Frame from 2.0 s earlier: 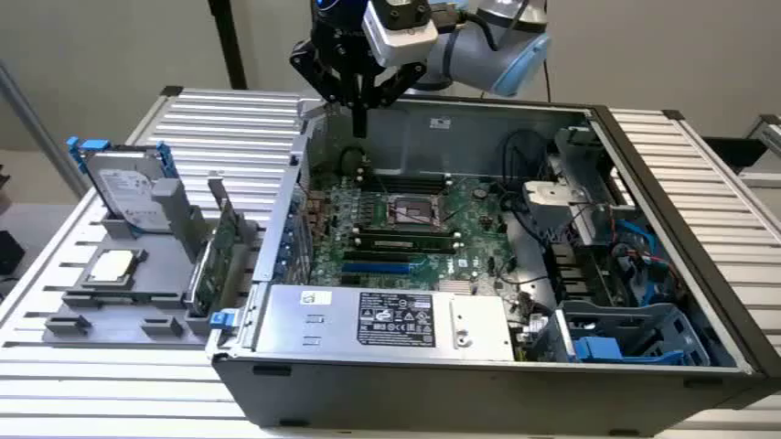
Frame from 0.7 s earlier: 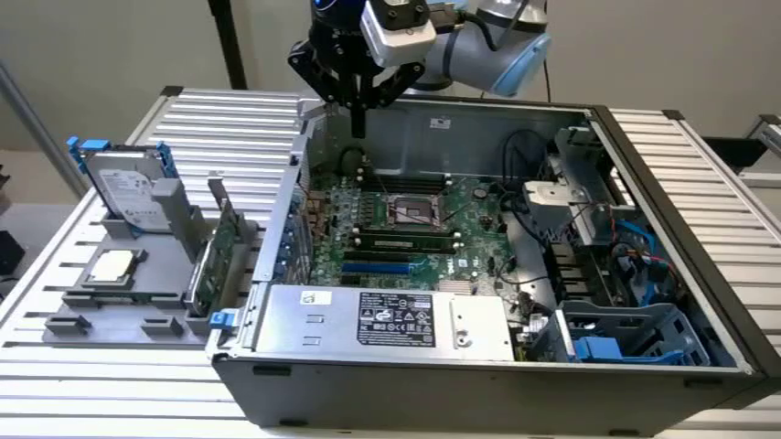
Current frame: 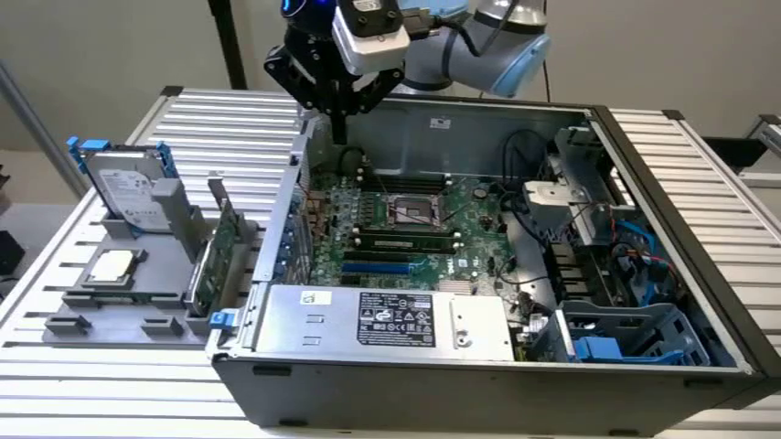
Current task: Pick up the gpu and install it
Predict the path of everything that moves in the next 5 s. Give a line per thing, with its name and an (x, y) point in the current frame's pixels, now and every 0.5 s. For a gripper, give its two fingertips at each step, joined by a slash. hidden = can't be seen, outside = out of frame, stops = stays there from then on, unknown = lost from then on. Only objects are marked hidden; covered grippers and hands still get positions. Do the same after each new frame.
gripper: (339, 141)/(339, 141) (317, 145)/(317, 145) (295, 147)/(295, 147) (272, 149)/(272, 149) (249, 151)/(249, 151) (226, 154)/(226, 154) (203, 157)/(203, 157) (186, 162)/(186, 162) (179, 167)/(179, 167) stops

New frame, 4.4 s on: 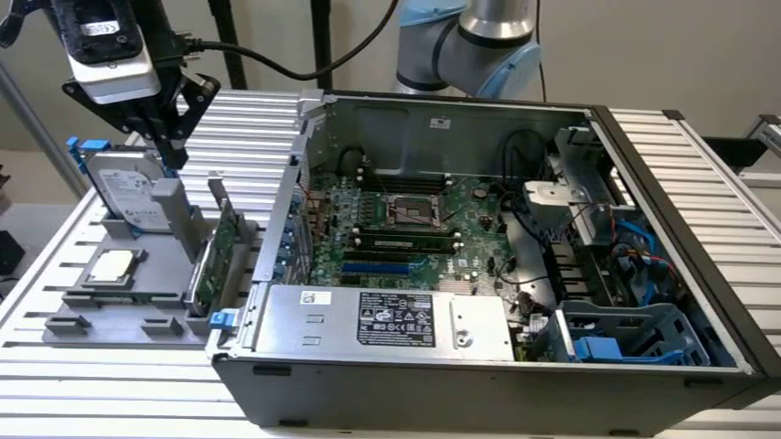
gripper: (178, 167)/(178, 167) (178, 167)/(178, 167) (178, 167)/(178, 167) (178, 174)/(178, 174) (180, 181)/(180, 181) (182, 189)/(182, 189) (183, 196)/(183, 196) (185, 202)/(185, 202) (187, 208)/(187, 208) (190, 214)/(190, 214) (192, 220)/(192, 220)

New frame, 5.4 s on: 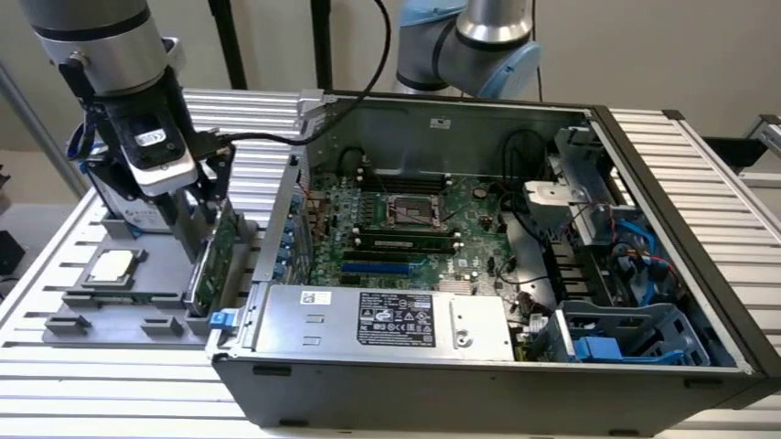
gripper: (229, 215)/(151, 218) (231, 221)/(154, 223) (233, 226)/(157, 229) (235, 233)/(160, 235) (237, 239)/(163, 241) (239, 244)/(167, 246) (239, 248)/(168, 251) (240, 250)/(170, 252) stops

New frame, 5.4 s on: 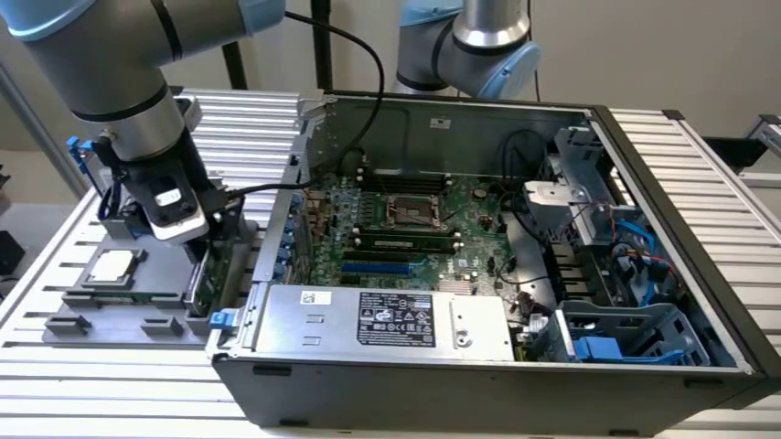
green graphics card: (212, 259) (212, 259) (212, 259) (212, 259) (212, 257) (210, 255) (206, 248) (204, 240) (204, 230) (204, 219) (205, 209)
gripper: (226, 255)/(194, 257) (212, 259)/(212, 259) (212, 259)/(212, 259) (212, 259)/(212, 259) (211, 258)/(211, 258) (209, 255)/(209, 255) (206, 247)/(206, 247) (201, 237)/(201, 237) (194, 223)/(194, 223) (191, 210)/(191, 210) (195, 197)/(195, 197)

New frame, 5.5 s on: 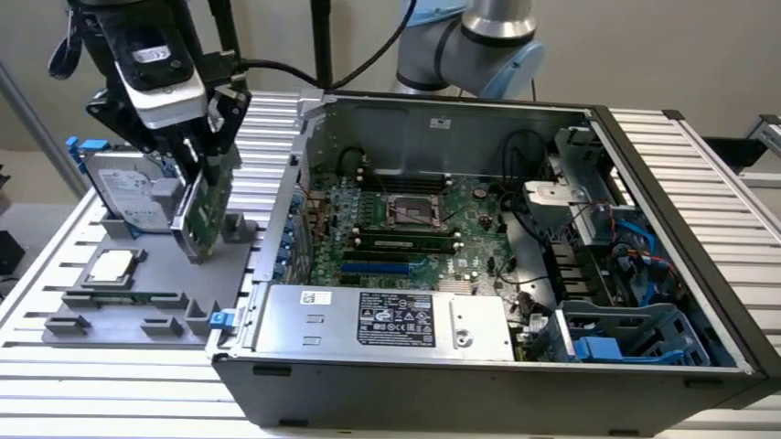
green graphics card: (205, 199) (222, 184) (238, 170) (255, 155) (275, 147) (299, 149) (329, 159) (357, 165) (386, 168) (410, 173) (426, 174)
gripper: (205, 182)/(205, 182) (220, 166)/(220, 166) (237, 148)/(237, 148) (255, 128)/(255, 128) (279, 121)/(279, 121) (305, 122)/(305, 122) (336, 130)/(336, 130) (361, 137)/(361, 137) (386, 143)/(386, 143) (410, 148)/(410, 148) (428, 150)/(428, 150)

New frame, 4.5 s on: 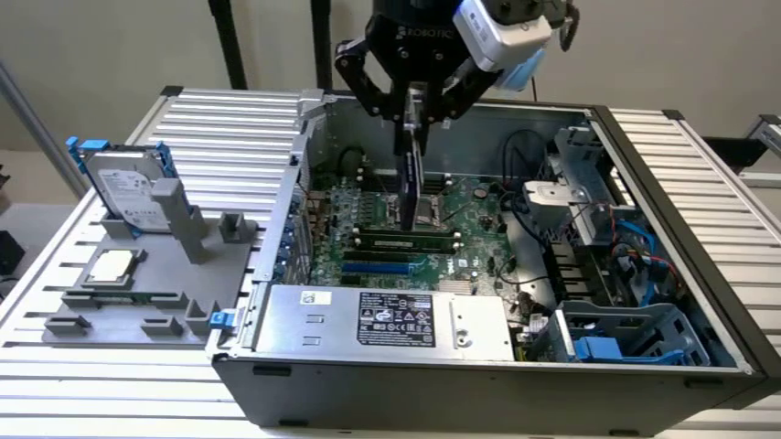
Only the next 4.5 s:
green graphics card: (410, 173) (426, 174) (432, 176) (433, 178) (433, 178) (433, 178) (434, 179) (435, 181) (437, 183) (439, 186)
gripper: (410, 148)/(410, 148) (428, 150)/(428, 150) (433, 153)/(433, 153) (433, 154)/(433, 154) (433, 154)/(433, 154) (433, 154)/(433, 154) (433, 154)/(433, 154) (433, 157)/(433, 157) (432, 162)/(432, 162) (431, 166)/(431, 166)

